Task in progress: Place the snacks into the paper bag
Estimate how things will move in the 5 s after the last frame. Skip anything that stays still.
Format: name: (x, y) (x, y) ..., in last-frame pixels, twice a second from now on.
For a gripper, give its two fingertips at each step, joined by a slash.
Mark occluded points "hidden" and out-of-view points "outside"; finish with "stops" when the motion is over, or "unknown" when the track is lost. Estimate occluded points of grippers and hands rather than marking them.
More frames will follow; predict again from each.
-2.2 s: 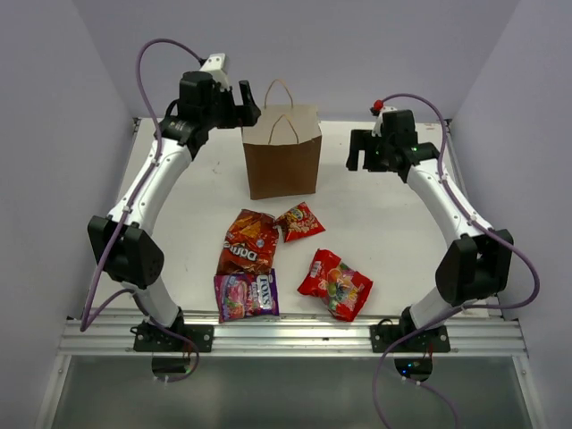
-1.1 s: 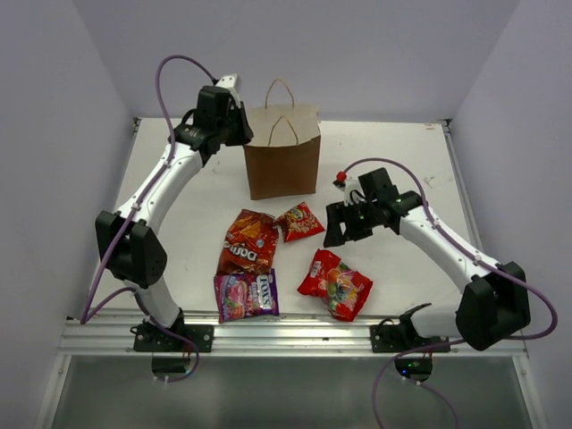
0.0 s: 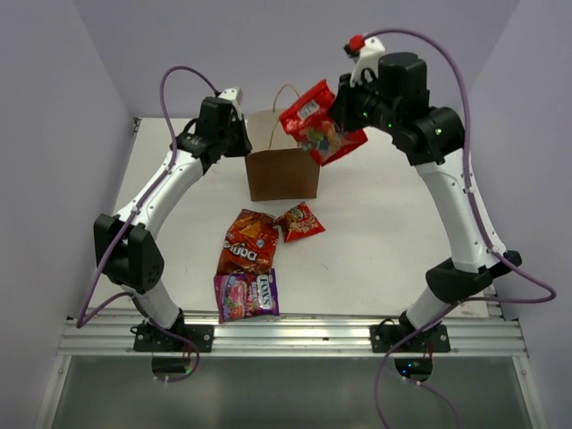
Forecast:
large red candy bag: (321, 124) (300, 93) hidden hidden hidden hidden hidden hidden hidden hidden hidden
red-orange Doritos bag: (248, 244) (248, 244) (248, 244) (248, 244) (246, 243) (250, 234) (260, 221) (285, 129) (299, 94) (296, 120) (295, 128)
robot's left gripper: (251, 147)/(251, 147) (251, 147)/(251, 147) (253, 147)/(253, 147) (256, 147)/(256, 147) (256, 147)/(256, 147) (256, 147)/(256, 147) (256, 142)/(256, 142) (257, 142)/(257, 142) (256, 141)/(256, 141) (258, 140)/(258, 140) (261, 140)/(261, 140)
robot's right gripper: (328, 112)/(329, 112) (291, 91)/(291, 91) (275, 113)/(301, 107) (271, 195)/(289, 179) (256, 240)/(271, 228) (254, 231)/(266, 221) (268, 202)/(268, 202) (292, 49)/(293, 48) (306, 76)/(306, 76) (298, 112)/(317, 103) (293, 138)/(321, 116)

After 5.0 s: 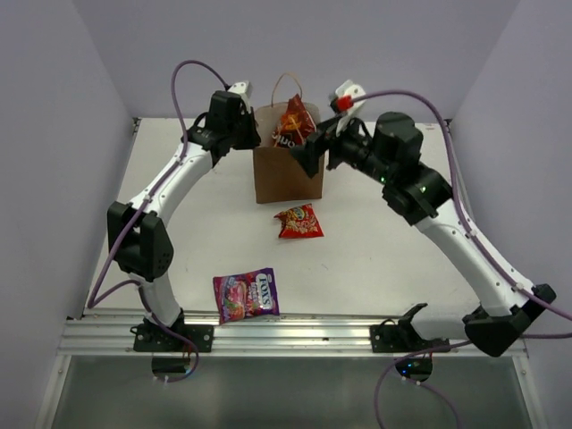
red-orange Doritos bag: (295, 129) (296, 130) (295, 133) (296, 133) hidden (298, 136) (304, 135) (306, 133) (306, 131) (306, 131) hidden
purple Fox's candy bag: (246, 295) (246, 295) (246, 295) (244, 265) (262, 135) (276, 111) (285, 116) (286, 128) stops
small red snack packet: (299, 223) (299, 223) (299, 223) (299, 223) (299, 223) (299, 223) (299, 223) (299, 223) (299, 223) (300, 223) (294, 196)
robot's right gripper: (290, 149)/(316, 126) (270, 266)/(283, 247) (251, 308)/(259, 283) (255, 290)/(255, 289) (288, 118)/(288, 117) (285, 117)/(285, 117) (290, 130)/(290, 129) (277, 124)/(304, 106) (295, 187)/(321, 169) (278, 218)/(300, 202) (291, 220)/(293, 218)

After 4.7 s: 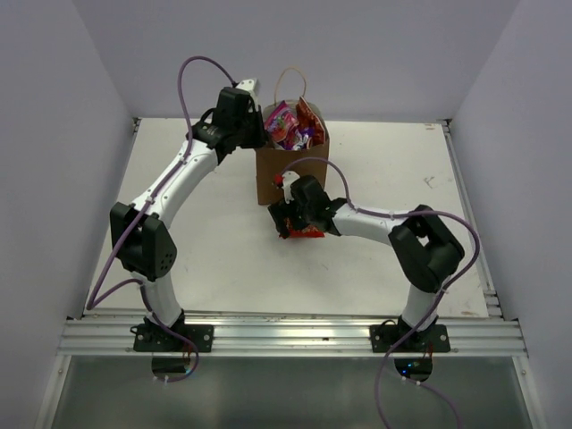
brown paper bag: (292, 153) (292, 153) (292, 153) (292, 154) (292, 154) (292, 154) (293, 154) (304, 166) (311, 201) (310, 231) (308, 231)
red-orange Doritos bag: (307, 131) hidden (307, 131) hidden (310, 139) (310, 139) (309, 138) (318, 151) (326, 185) (329, 215) (329, 216)
purple Fox's candy bag: (288, 128) (288, 128) (289, 130) (286, 140) (288, 139) (289, 139) (288, 140) (297, 154) (303, 189) (304, 220) (302, 222)
small red snack packet: (300, 223) (288, 172) (296, 92) (292, 143) (300, 141) (301, 141) (302, 142) (310, 158) (314, 193) (314, 222) (312, 225)
robot's left gripper: (267, 139)/(268, 139) (267, 140)/(267, 140) (267, 138)/(268, 138) (267, 137)/(267, 137) (268, 136)/(268, 136) (268, 136)/(268, 136) (268, 135)/(268, 135) (275, 150)/(275, 150) (270, 175)/(270, 175) (267, 209)/(267, 209) (242, 150)/(279, 149)
robot's right gripper: (278, 229)/(299, 214) (295, 212)/(295, 212) (293, 87)/(294, 87) (287, 142)/(287, 142) (288, 115)/(318, 98) (319, 130)/(348, 119) (325, 131)/(325, 131) (336, 142)/(336, 142) (340, 182)/(340, 182) (342, 214)/(343, 214) (354, 171)/(387, 162)

